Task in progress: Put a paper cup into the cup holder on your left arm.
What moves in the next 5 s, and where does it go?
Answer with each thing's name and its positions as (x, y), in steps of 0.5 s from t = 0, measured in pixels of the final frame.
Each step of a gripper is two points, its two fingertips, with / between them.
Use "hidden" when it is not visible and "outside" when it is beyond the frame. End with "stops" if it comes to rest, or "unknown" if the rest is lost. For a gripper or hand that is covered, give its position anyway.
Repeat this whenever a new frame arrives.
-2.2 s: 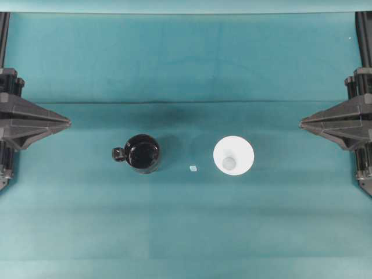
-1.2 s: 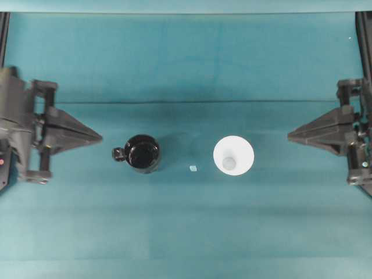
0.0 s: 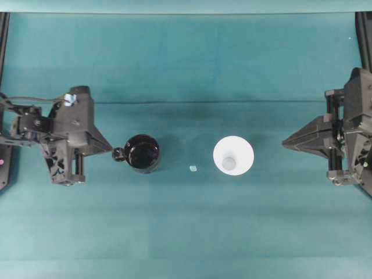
black cup holder with handle: (141, 153) (141, 153) (141, 153) (141, 153) (141, 153) (141, 153) (141, 153) (141, 153) (141, 152) (143, 155) (154, 158)
robot's left gripper: (113, 148)/(113, 149) (113, 149)/(113, 150) (113, 133)/(114, 171) (117, 138)/(119, 173) (117, 142)/(120, 175) (119, 140)/(122, 174) (119, 138)/(123, 171) (120, 141)/(123, 169) (123, 148)/(124, 160) (123, 150)/(124, 162) (133, 151)/(133, 163)

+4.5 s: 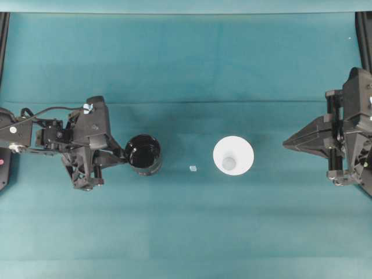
black cup holder with handle: (142, 155) (154, 157) (165, 157) (184, 152) (189, 151) stops
robot's left gripper: (123, 150)/(124, 162) (132, 151)/(133, 163) (147, 147)/(148, 160) (166, 141)/(167, 153) (172, 142)/(173, 154) (172, 143)/(173, 155) (173, 141)/(174, 153) (174, 144)/(174, 156) stops
robot's right gripper: (288, 144)/(288, 144) (288, 144)/(288, 144) (288, 144)/(288, 143) (288, 144)/(288, 143) (288, 144)/(288, 143) (290, 144)/(290, 144) (289, 144)/(289, 143) (289, 144)/(289, 143) (289, 143)/(289, 143) (288, 142)/(288, 141) (266, 150)/(271, 120)

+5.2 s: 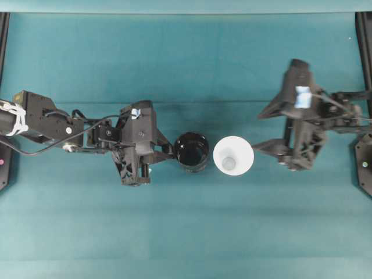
white paper cup: (234, 156) (234, 156) (234, 156) (234, 156) (231, 157) (231, 158) (232, 159) (233, 160) (232, 158) (222, 147) (204, 139)
robot's left gripper: (172, 146)/(172, 158) (173, 146)/(173, 158) (173, 146)/(173, 158) (173, 146)/(174, 157) (174, 145)/(175, 157) (174, 145)/(175, 157) (174, 144)/(175, 156) (174, 144)/(175, 156) (174, 136)/(175, 166) (175, 140)/(175, 170) (161, 134)/(162, 164)
robot's right gripper: (253, 150)/(260, 115) (233, 152)/(239, 118) (233, 155)/(238, 122) (232, 152)/(236, 126) (229, 139)/(229, 137) (233, 141)/(234, 140) (232, 140)/(233, 139) (234, 141)/(234, 140) (234, 141)/(234, 140) (226, 122)/(226, 121) (202, 115)/(202, 114)

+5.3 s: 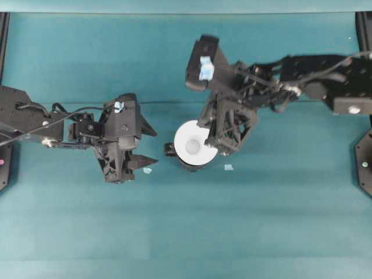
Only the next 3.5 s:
robot's right gripper: (200, 122)/(200, 121) (202, 127)/(202, 126) (200, 126)/(201, 125) (200, 129)/(200, 129) (199, 132)/(200, 128) (192, 142)/(203, 116) (191, 142)/(202, 116) (192, 139)/(203, 112)

